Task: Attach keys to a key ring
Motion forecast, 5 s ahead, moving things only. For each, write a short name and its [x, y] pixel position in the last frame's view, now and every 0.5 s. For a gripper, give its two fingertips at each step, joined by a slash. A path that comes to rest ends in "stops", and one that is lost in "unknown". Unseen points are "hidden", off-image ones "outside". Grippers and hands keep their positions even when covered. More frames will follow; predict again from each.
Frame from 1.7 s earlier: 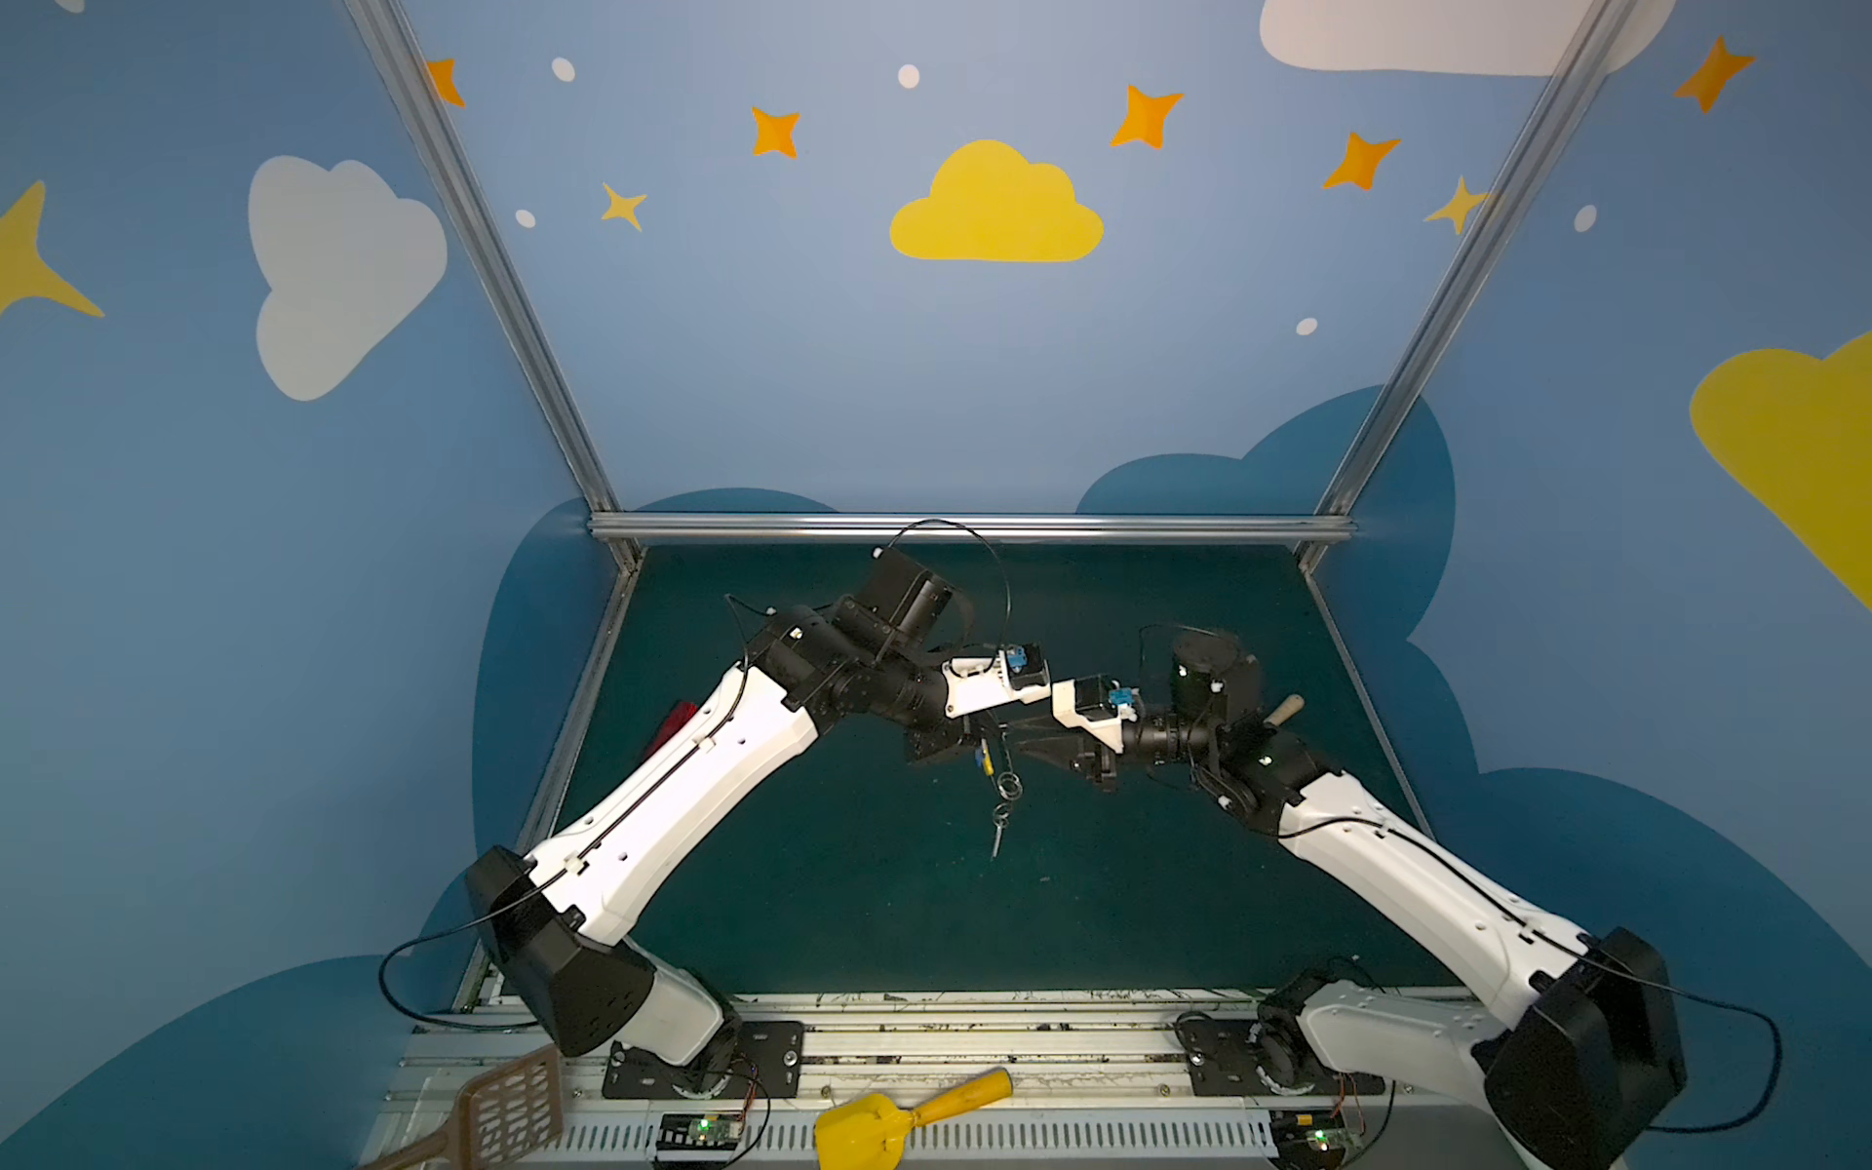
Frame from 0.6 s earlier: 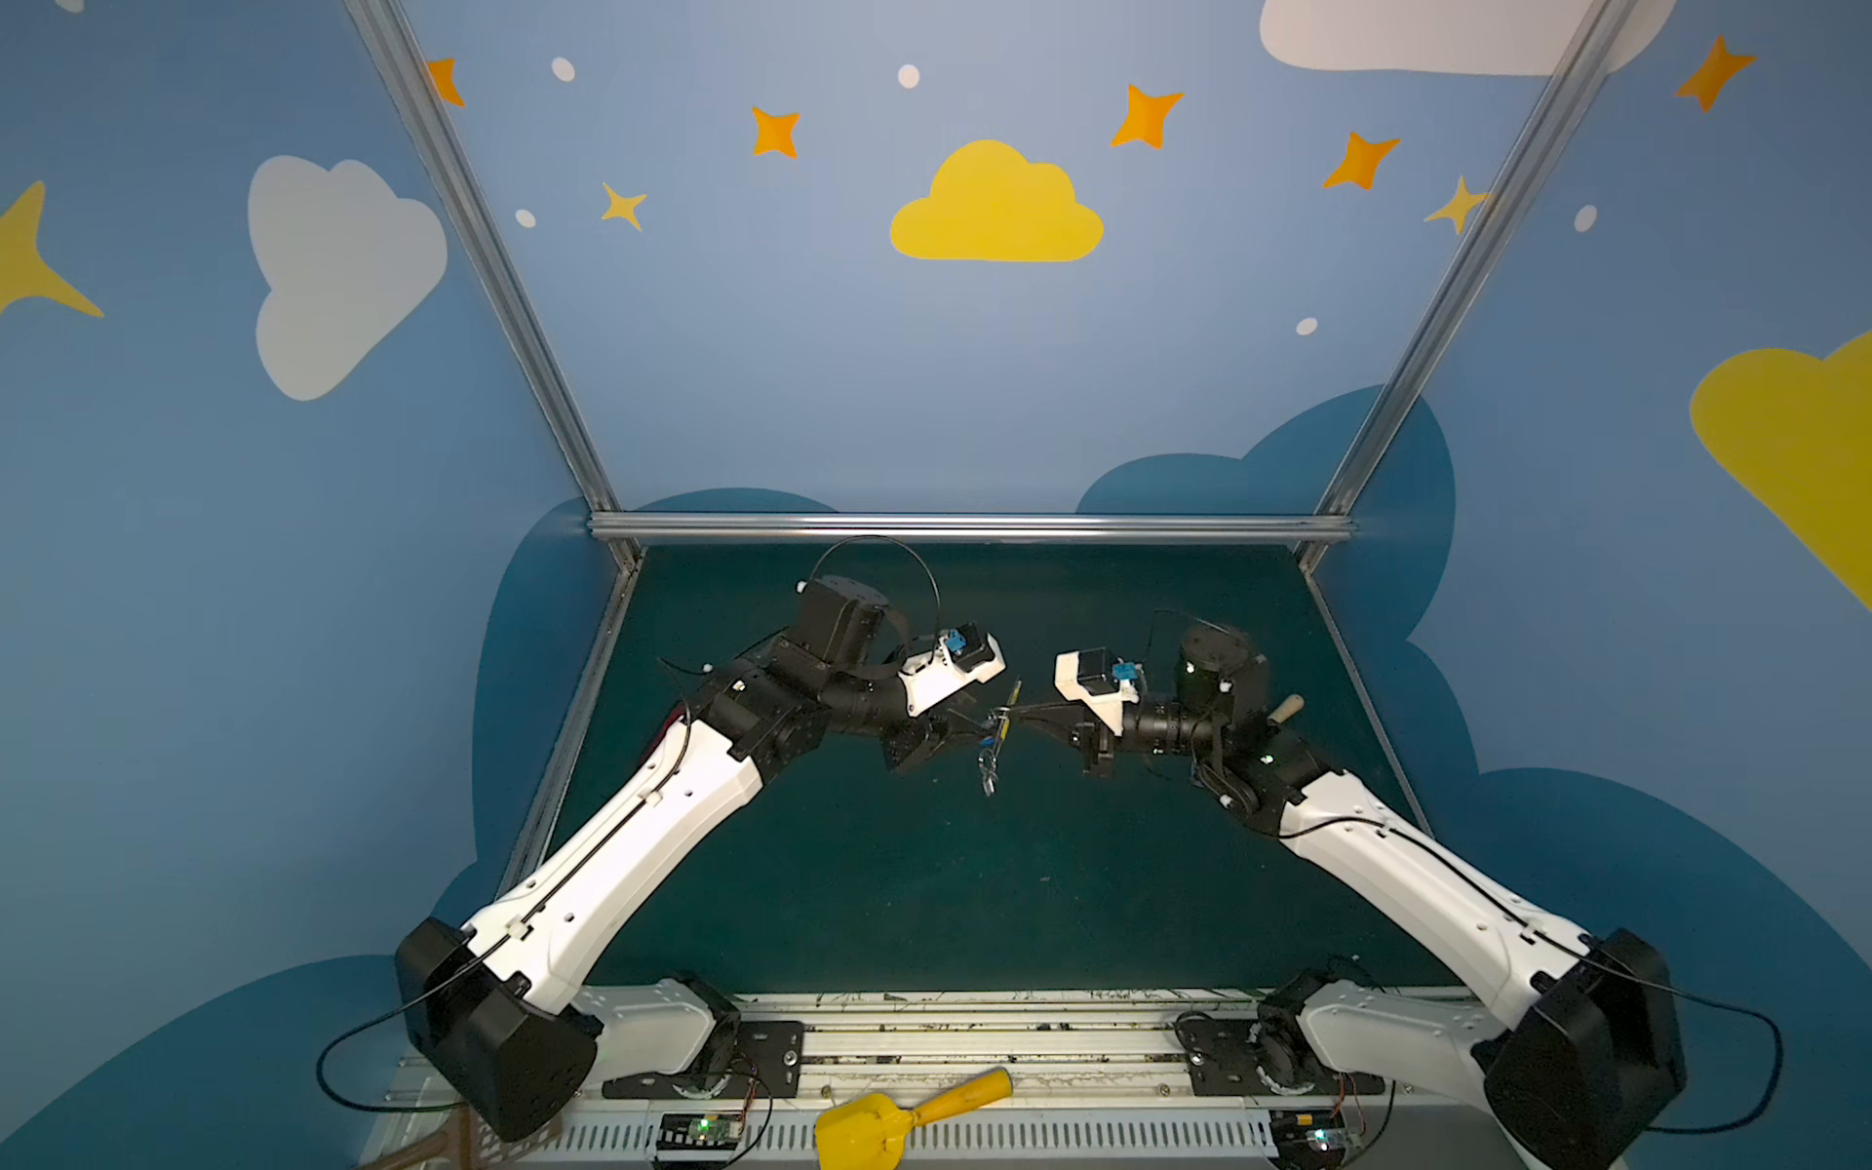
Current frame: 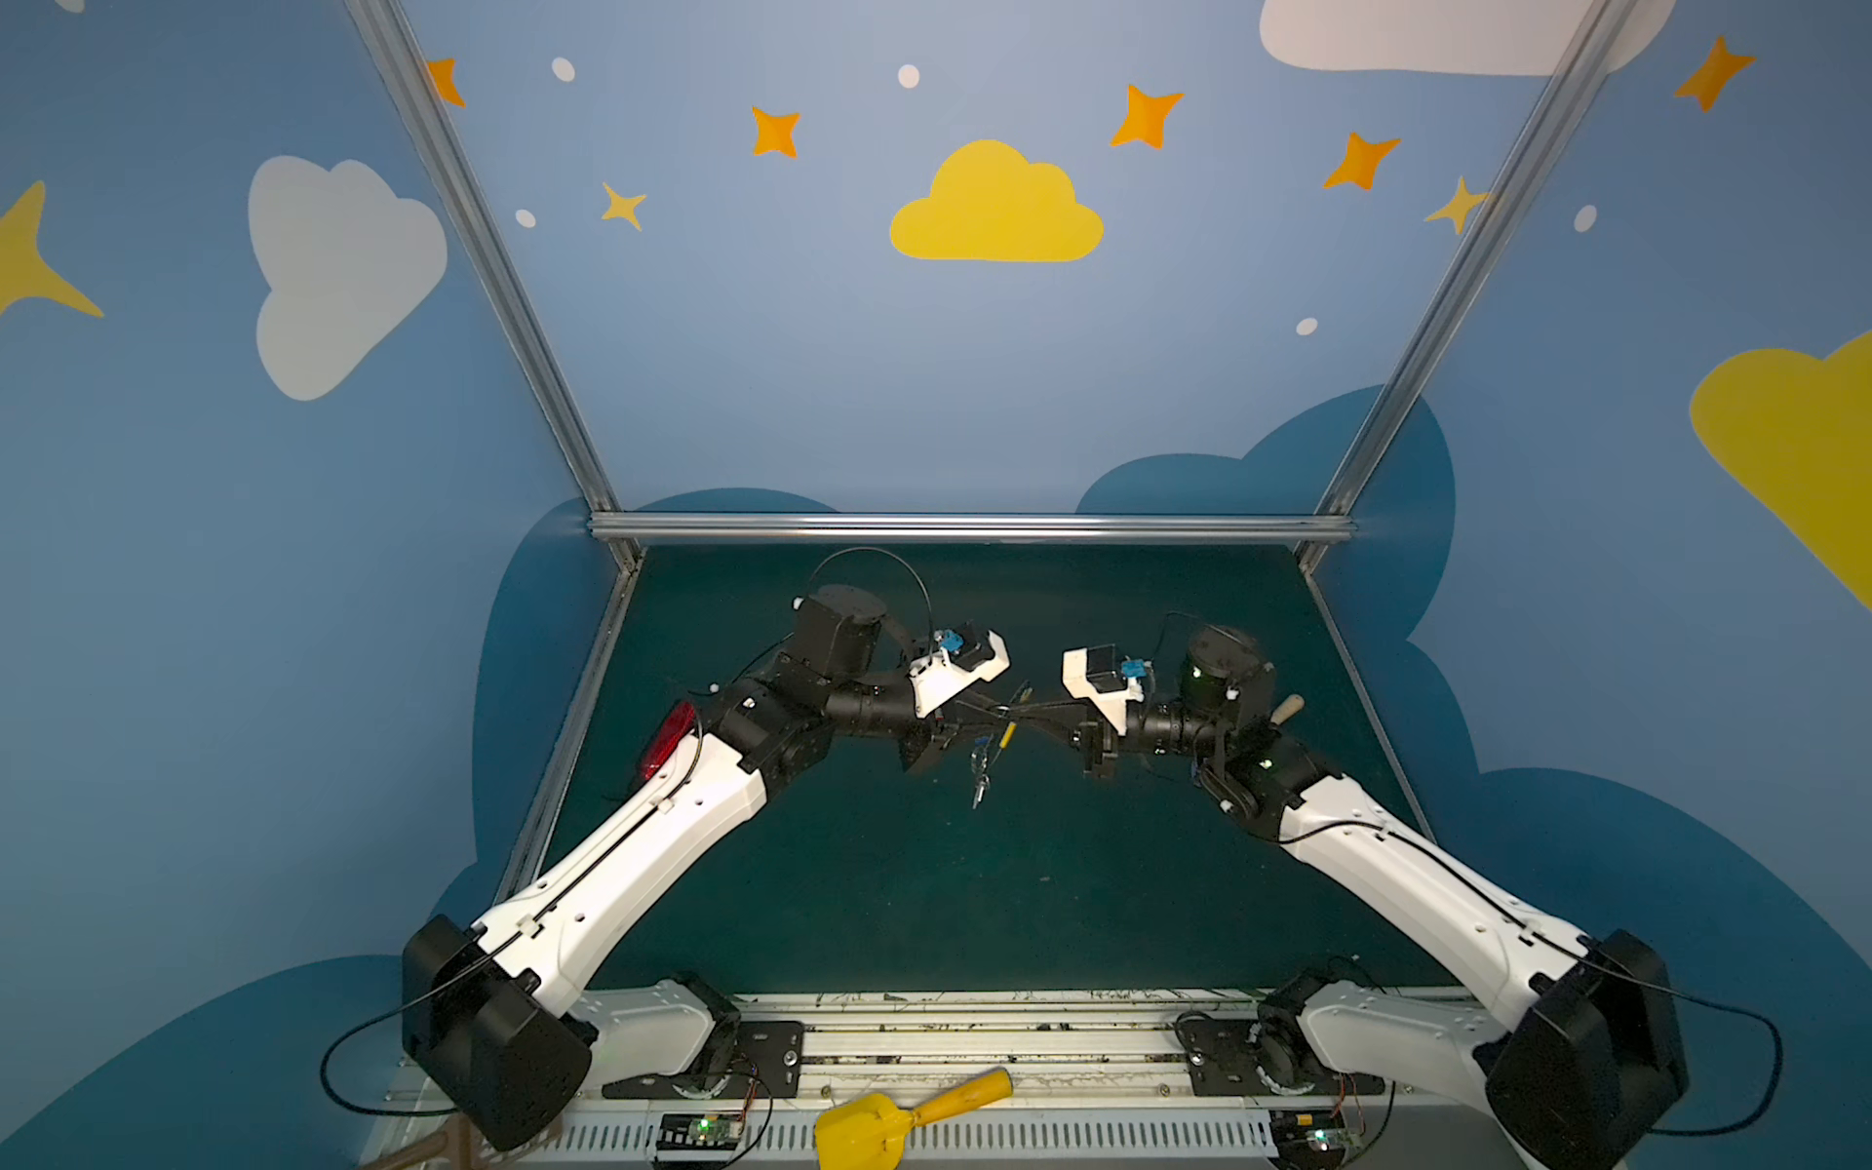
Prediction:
metal key ring with yellow sleeve and keys: [997, 743] [994, 758] [968, 790] [968, 790] [968, 790] [968, 790] [973, 793] [982, 803] stops
left gripper: [989, 714]/[989, 722] [994, 714]/[994, 722] [986, 722]/[977, 740] [948, 743]/[937, 761] [935, 759]/[925, 775] [945, 762]/[936, 773] [955, 759]/[946, 769] [967, 760]/[958, 772] [942, 725]/[934, 738] [899, 697]/[893, 712] [875, 698]/[869, 712]
right gripper: [1015, 705]/[1015, 717] [1012, 708]/[1012, 725] [1021, 714]/[1024, 737] [1002, 745]/[1009, 762] [996, 773]/[1005, 786] [1003, 782]/[1011, 792] [1008, 772]/[1018, 784] [1012, 761]/[1023, 773] [1007, 757]/[1018, 769] [976, 759]/[988, 770] [951, 766]/[963, 774]

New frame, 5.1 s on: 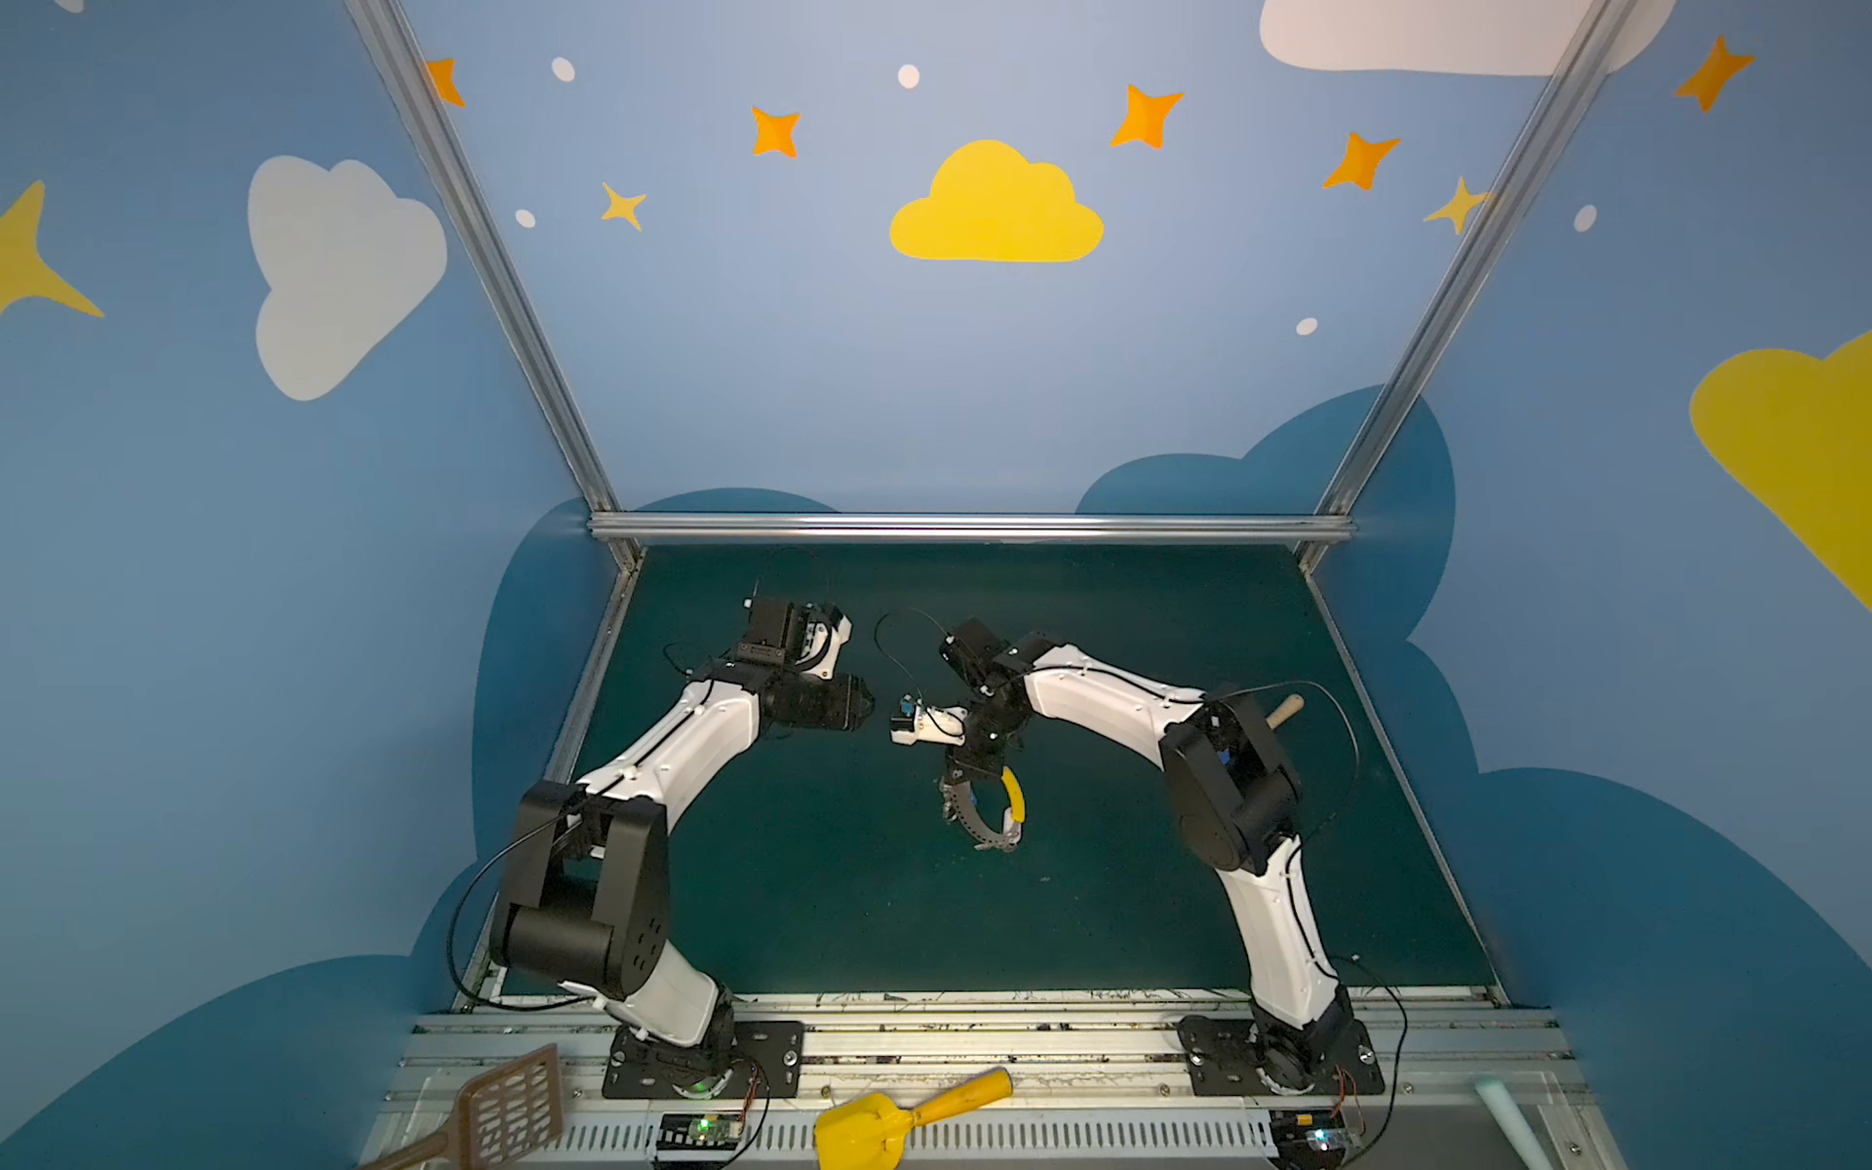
metal key ring with yellow sleeve and keys: [983, 804] [980, 804] [990, 812] [985, 804] [962, 763] [976, 769] [983, 754] stops
left gripper: [875, 699]/[869, 714] [875, 699]/[869, 714] [875, 709]/[869, 723] [896, 725]/[885, 744] [929, 749]/[923, 761] [962, 751]/[957, 763] [971, 747]/[969, 758] [973, 736]/[971, 746] [974, 725]/[974, 734] [980, 725]/[980, 734] [983, 711]/[983, 720]
right gripper: [951, 766]/[962, 775] [948, 766]/[959, 775] [955, 764]/[967, 770] [963, 756]/[973, 765] [974, 731]/[976, 740] [983, 718]/[983, 727] [983, 713]/[983, 722] [986, 711]/[986, 719] stops

